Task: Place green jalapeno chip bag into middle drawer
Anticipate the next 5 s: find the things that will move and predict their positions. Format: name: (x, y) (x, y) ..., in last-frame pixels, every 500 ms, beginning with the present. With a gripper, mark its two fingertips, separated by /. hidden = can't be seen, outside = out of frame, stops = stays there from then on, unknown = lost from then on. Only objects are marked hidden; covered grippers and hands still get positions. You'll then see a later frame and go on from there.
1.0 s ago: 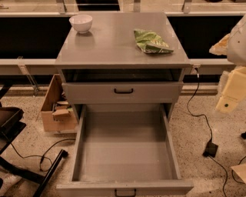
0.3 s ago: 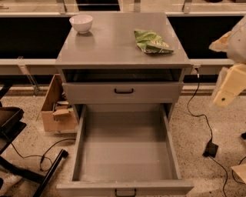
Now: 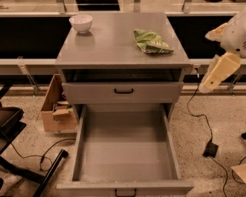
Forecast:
green jalapeno chip bag: (151, 42) (151, 42) (151, 42) (151, 42) (151, 42) (149, 42) (148, 42) (147, 41) (146, 41) (152, 33) (149, 48)
robot gripper with yellow fingers: (202, 92)/(201, 83) (194, 66)/(195, 59) (186, 44)/(189, 40) (173, 41)/(176, 37) (163, 43)/(165, 39) (153, 47)/(156, 42) (143, 51)/(146, 45) (144, 49)/(145, 46) (144, 48)/(145, 45) (152, 41)/(153, 38) (150, 56)/(152, 53)

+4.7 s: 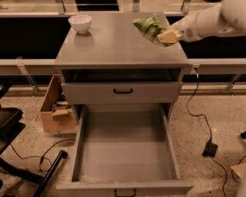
green jalapeno chip bag: (153, 30) (146, 57) (139, 84) (134, 103) (131, 108) (130, 118) (135, 135) (135, 136) (135, 135) (139, 154) (140, 154)
robot gripper with yellow fingers: (155, 38)/(156, 36) (148, 64)/(149, 61) (141, 90)/(142, 87) (136, 108)/(137, 105) (133, 113)/(134, 110) (132, 123)/(133, 120) (136, 140)/(137, 137) (137, 140)/(137, 138) (136, 140)/(137, 137) (137, 144)/(135, 136) (143, 146)/(140, 135)

